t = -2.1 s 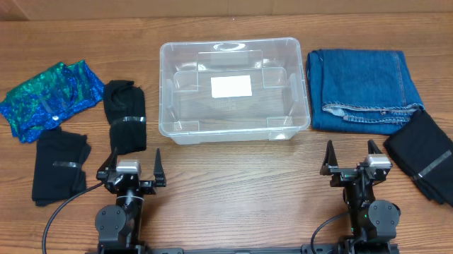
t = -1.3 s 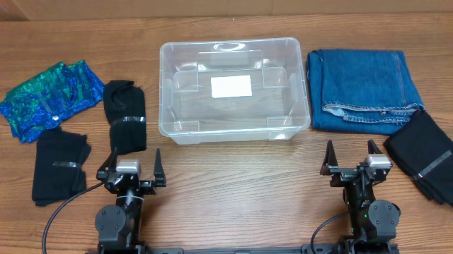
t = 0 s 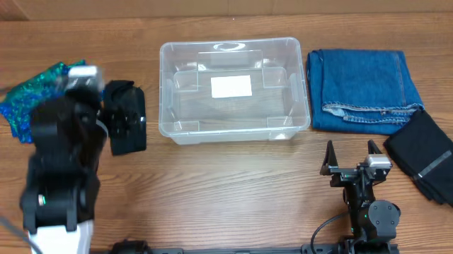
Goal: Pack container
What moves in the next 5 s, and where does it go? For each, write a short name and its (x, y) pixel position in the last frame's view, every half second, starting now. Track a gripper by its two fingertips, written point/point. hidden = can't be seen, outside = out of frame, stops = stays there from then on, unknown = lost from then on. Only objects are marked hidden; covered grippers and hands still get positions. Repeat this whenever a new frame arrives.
blue-green sequined garment: (51, 99) (51, 99) (51, 99) (51, 99) (56, 94) (68, 80) (80, 66) (110, 45) (183, 28) (204, 51) (210, 59)
robot's left gripper: (86, 89)/(134, 87) (114, 84)/(152, 81) (48, 110)/(81, 94) (58, 108)/(93, 108) (50, 96)/(85, 99) (72, 93)/(72, 93) (75, 55)/(76, 55) (66, 13)/(68, 13) (178, 4)/(179, 5) (212, 27)/(212, 28) (221, 40)/(221, 40)

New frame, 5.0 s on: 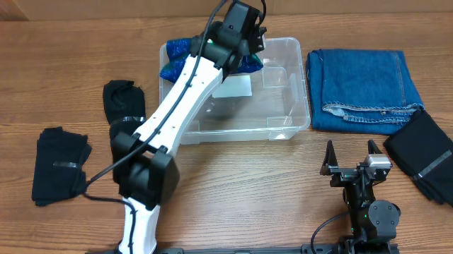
blue-green sequined garment: (210, 59) (216, 72) (220, 90) (222, 100) stops
narrow black rolled garment: (126, 117) (126, 117) (126, 117) (126, 117) (126, 117) (126, 117) (126, 117) (126, 117) (126, 113) (150, 90) (211, 49)
robot's left gripper: (221, 40)/(221, 40) (233, 40)/(237, 59) (229, 25)/(248, 53) (162, 29)/(203, 45) (38, 48)/(105, 48) (46, 102)/(94, 89) (78, 105)/(116, 94) (106, 108)/(136, 101) (126, 110)/(127, 110) (103, 59)/(104, 59) (197, 25)/(198, 25)

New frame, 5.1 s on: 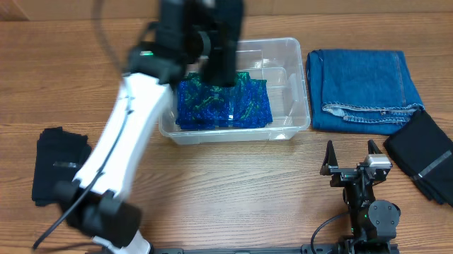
narrow black rolled garment: (223, 41) (275, 81) (274, 86) (272, 91) stops
small black folded garment: (61, 166) (61, 166) (61, 166) (61, 166) (61, 166) (61, 166) (61, 166) (61, 166) (60, 164) (84, 131) (147, 61)
robot's left gripper: (230, 29)/(231, 29) (281, 74)/(282, 74) (270, 78)/(294, 68) (262, 46)/(296, 46) (105, 66)/(145, 56) (35, 135)/(76, 112) (43, 154)/(80, 135) (57, 165)/(93, 158) (54, 157)/(78, 154) (77, 141)/(78, 141) (130, 32)/(130, 32)

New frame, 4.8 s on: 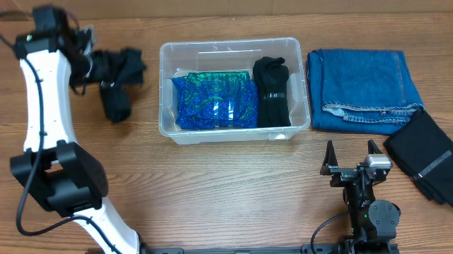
small black folded garment: (120, 81) (188, 30) (264, 71) (267, 75) (270, 80) (270, 83) stops
robot's left gripper: (105, 73)/(106, 73) (179, 9)/(179, 9) (259, 56)/(259, 56) (274, 62)/(285, 60) (282, 59)/(295, 59) (280, 66)/(280, 66) (273, 53)/(275, 53) (111, 37)/(136, 32) (56, 53)/(94, 37) stops

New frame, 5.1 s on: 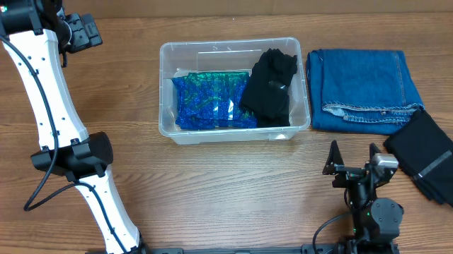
large black folded garment: (427, 157) (427, 157) (427, 157) (427, 157) (422, 152) (411, 139) (347, 88) (237, 76) (226, 74) (224, 83) (224, 85)
robot's right gripper: (335, 142)/(373, 145) (342, 106)/(382, 112) (418, 150)/(426, 189) (422, 153)/(419, 184) (417, 166)/(417, 167) (430, 147)/(431, 148) (354, 83)/(356, 84) (237, 73)/(239, 73) (223, 71)/(224, 72) (202, 70)/(228, 86) (207, 86)/(229, 83)

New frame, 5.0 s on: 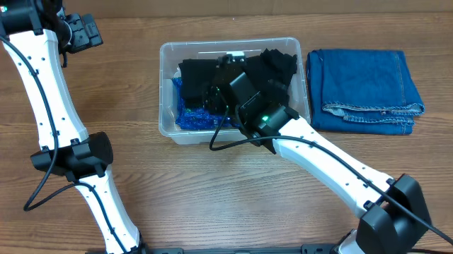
folded blue jeans: (363, 90) (363, 90) (363, 90) (363, 90) (363, 90) (364, 86) (364, 75) (324, 44) (255, 59) (249, 72) (246, 80)
robot's right gripper: (207, 86)/(229, 83) (224, 94)/(230, 93) (308, 43)/(345, 58) (358, 95)/(374, 125) (345, 105)/(358, 134) (351, 111)/(353, 113) (377, 67)/(379, 70) (316, 35)/(320, 37) (236, 47)/(239, 49) (207, 53)/(225, 65) (208, 107)/(238, 105)

